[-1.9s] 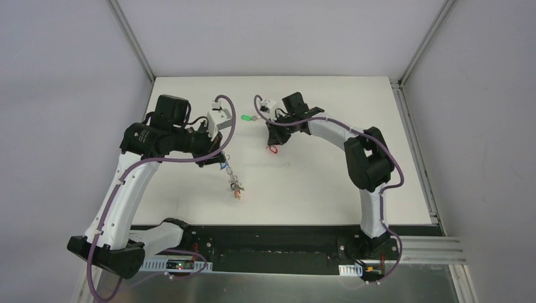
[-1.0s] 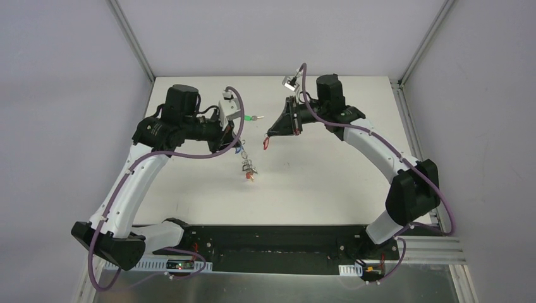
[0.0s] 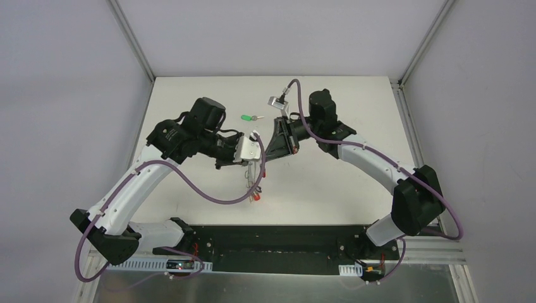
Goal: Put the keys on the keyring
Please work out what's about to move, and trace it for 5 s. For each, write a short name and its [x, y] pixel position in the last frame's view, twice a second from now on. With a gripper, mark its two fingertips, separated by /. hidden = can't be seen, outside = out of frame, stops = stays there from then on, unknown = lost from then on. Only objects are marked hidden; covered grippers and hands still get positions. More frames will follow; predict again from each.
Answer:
large keyring with tagged keys: [253, 179] [251, 181] [250, 182] [248, 183] [247, 183] [247, 183] [247, 182] [251, 174] [259, 170] [267, 166] [270, 166]
key with red tag: [264, 168] hidden hidden hidden hidden hidden hidden [254, 163] [262, 158] [270, 153] [274, 152]
robot's left gripper: [248, 161]/[248, 163] [244, 156]/[243, 158] [244, 161]/[244, 163] [244, 163]/[243, 165] [244, 163]/[243, 165] [244, 163]/[243, 165] [243, 163]/[243, 165] [249, 152]/[249, 154] [266, 144]/[266, 146] [270, 143]/[270, 144] [271, 143]/[271, 145]
robot's right gripper: [262, 159]/[262, 159] [257, 159]/[257, 159] [252, 162]/[252, 162] [250, 160]/[250, 160] [250, 160]/[250, 160] [249, 162]/[249, 162] [249, 163]/[249, 163] [258, 158]/[257, 157] [273, 146]/[273, 140] [274, 147]/[274, 142] [272, 147]/[272, 144]

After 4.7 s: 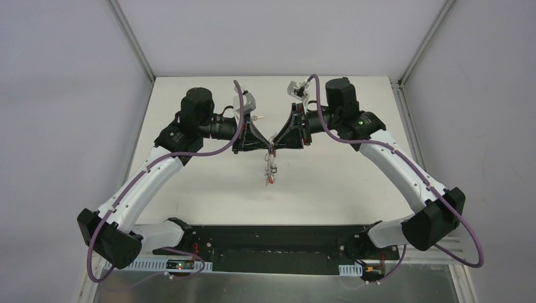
key with red tag: [274, 151] [275, 152] [274, 151] [275, 154] [273, 161] [273, 162] [273, 162] [275, 158] [278, 150] [276, 150] [275, 154]
robot's left gripper: [270, 142]/[271, 144] [271, 142]/[271, 144] [270, 140]/[271, 141] [269, 140]/[270, 144] [265, 137]/[266, 151] [270, 149]/[270, 157] [270, 151]/[270, 154] [272, 146]/[272, 148] [276, 140]/[276, 141] [276, 136]/[276, 137] [273, 134]/[274, 137]
robot's right gripper: [273, 146]/[273, 143] [271, 146]/[271, 144] [271, 146]/[271, 144] [272, 148]/[272, 148] [269, 158]/[269, 158] [269, 158]/[269, 158] [269, 158]/[269, 158] [272, 152]/[273, 149] [276, 147]/[276, 144] [276, 146]/[276, 146] [272, 150]/[272, 150]

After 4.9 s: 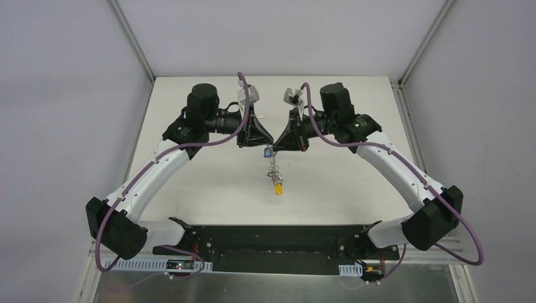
large keyring with tagged keys: [274, 169] [271, 176] [268, 172] [273, 170] [278, 168] [276, 169] [270, 175] [269, 173] [274, 169] [283, 157] [281, 158]
robot's left gripper: [273, 136]/[274, 138] [273, 140]/[274, 146] [273, 146]/[273, 150] [274, 143]/[274, 145] [280, 137]/[280, 138] [280, 137]/[281, 138] [274, 138]/[276, 145] [275, 147]/[275, 151] [276, 142]/[276, 143] [282, 132]/[282, 133] [283, 131]/[283, 132]
robot's right gripper: [273, 148]/[273, 148] [271, 155]/[271, 155] [271, 155]/[271, 155] [274, 154]/[275, 150] [280, 148]/[281, 143] [280, 145]/[280, 145] [274, 153]/[274, 153] [274, 154]/[274, 154] [277, 151]/[278, 148] [283, 145]/[284, 138] [283, 143]/[284, 140]

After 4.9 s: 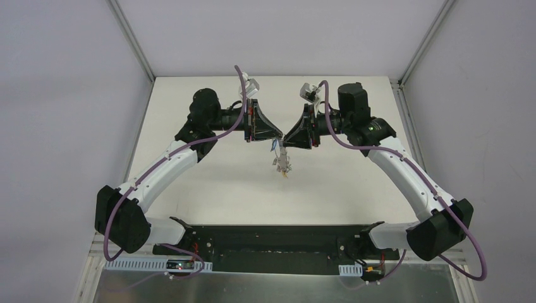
large keyring with tagged keys: [281, 157] [278, 162] [283, 162] [279, 160] [278, 166] [277, 173] [273, 173] [277, 168] [283, 162] [282, 157] [281, 157]
key with red tag: [282, 146] [281, 146] [282, 146] [282, 146] [282, 152] [281, 159] [279, 160] [280, 155] [285, 150] [286, 144] [286, 144]
robot's left gripper: [283, 131]/[283, 132] [283, 133]/[283, 134] [283, 133]/[283, 134] [283, 133]/[283, 134] [278, 131]/[280, 139] [279, 144]/[280, 153] [279, 148]/[280, 150] [280, 141]/[280, 142] [284, 135]/[285, 136] stops
robot's right gripper: [283, 143]/[284, 140] [283, 143]/[284, 139] [282, 141]/[282, 139] [282, 141]/[282, 141] [279, 152]/[279, 152] [278, 154]/[278, 154] [278, 154]/[278, 154] [282, 151]/[283, 148] [286, 148]/[286, 144] [292, 144]/[292, 140] [290, 139]/[292, 133]

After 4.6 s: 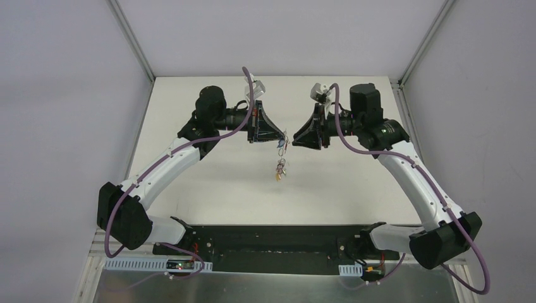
large keyring with tagged keys: [281, 157] [281, 157] [281, 158] [281, 159] [282, 162] [279, 166] [276, 171] [274, 173] [275, 171] [280, 162] [281, 163]
key with red tag: [286, 143] [286, 144] [286, 144] [286, 145] [287, 149] [284, 152] [281, 156] [280, 157] [281, 156] [284, 150] [285, 146]
robot's left gripper: [285, 133]/[286, 134] [286, 132]/[286, 133] [286, 131]/[286, 132] [286, 131]/[286, 132] [284, 133]/[284, 137] [279, 140]/[280, 143] [279, 141]/[279, 145] [278, 146]/[278, 149] [279, 147]/[279, 149] [284, 137]/[285, 138] [285, 134]/[286, 135]
robot's right gripper: [293, 143]/[293, 138] [289, 138]/[291, 133] [287, 139]/[287, 137] [286, 139]/[286, 138] [284, 144]/[284, 144] [280, 151]/[280, 151] [279, 151]/[279, 151] [279, 152]/[279, 152] [279, 152]/[279, 152] [285, 149]/[285, 148] [285, 149]/[286, 144]

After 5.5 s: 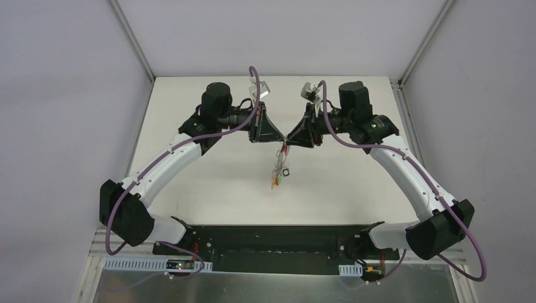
large keyring with tagged keys: [280, 164] [280, 164] [281, 164] [281, 162] [280, 164] [277, 172] [274, 176] [273, 177] [275, 171] [280, 162] [277, 162]
key with red tag: [285, 147] [285, 148] [285, 149] [285, 149] [283, 151] [280, 160] [279, 162] [279, 161] [279, 159] [282, 151] [282, 151]
robot's left gripper: [285, 135]/[285, 136] [285, 135]/[285, 136] [285, 136]/[285, 137] [284, 136]/[285, 137] [284, 136]/[284, 137] [278, 138]/[279, 146] [277, 148]/[278, 158] [278, 152]/[278, 155] [279, 147]/[280, 148] [283, 137]/[283, 138] [283, 135]/[283, 136]
robot's right gripper: [287, 142]/[288, 138] [285, 141]/[285, 140] [285, 142]/[285, 142] [284, 144]/[285, 142] [284, 143]/[284, 143] [279, 155]/[279, 155] [278, 158]/[278, 158] [278, 158]/[278, 158] [281, 154]/[281, 152] [283, 150]/[283, 149] [283, 149]/[283, 148]

